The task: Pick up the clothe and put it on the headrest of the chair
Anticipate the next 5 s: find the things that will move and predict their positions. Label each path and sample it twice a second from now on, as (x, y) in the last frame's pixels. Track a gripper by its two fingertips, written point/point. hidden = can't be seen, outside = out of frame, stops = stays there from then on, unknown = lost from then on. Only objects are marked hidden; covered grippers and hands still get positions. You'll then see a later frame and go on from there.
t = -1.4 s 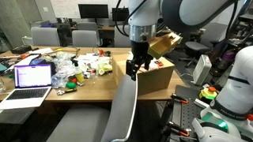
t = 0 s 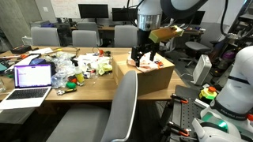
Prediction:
gripper: (151, 61)/(138, 66) (154, 58)/(141, 61) (150, 51)/(136, 51) (148, 56)/(135, 56) (146, 64)/(134, 63) (149, 70)/(138, 69) (149, 72)/(138, 69) (145, 72)/(139, 70) (142, 71)/(141, 70) (144, 66)/(144, 66) (151, 55)/(150, 55)

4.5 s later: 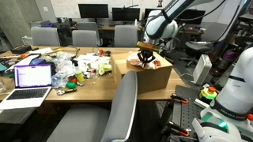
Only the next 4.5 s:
pale pink cloth with orange print: (144, 60) (146, 59) (144, 59) (141, 60) (138, 60) (134, 58) (131, 60) (128, 78) (126, 87) (126, 87)
gripper: (144, 67)/(143, 67) (150, 55)/(150, 55) (154, 48)/(154, 48) (148, 43)/(147, 43) (137, 35)/(136, 36) (129, 31)/(128, 31) (125, 31)/(124, 32) (121, 33)/(117, 35) (126, 29)/(111, 36) (142, 37)/(125, 46)

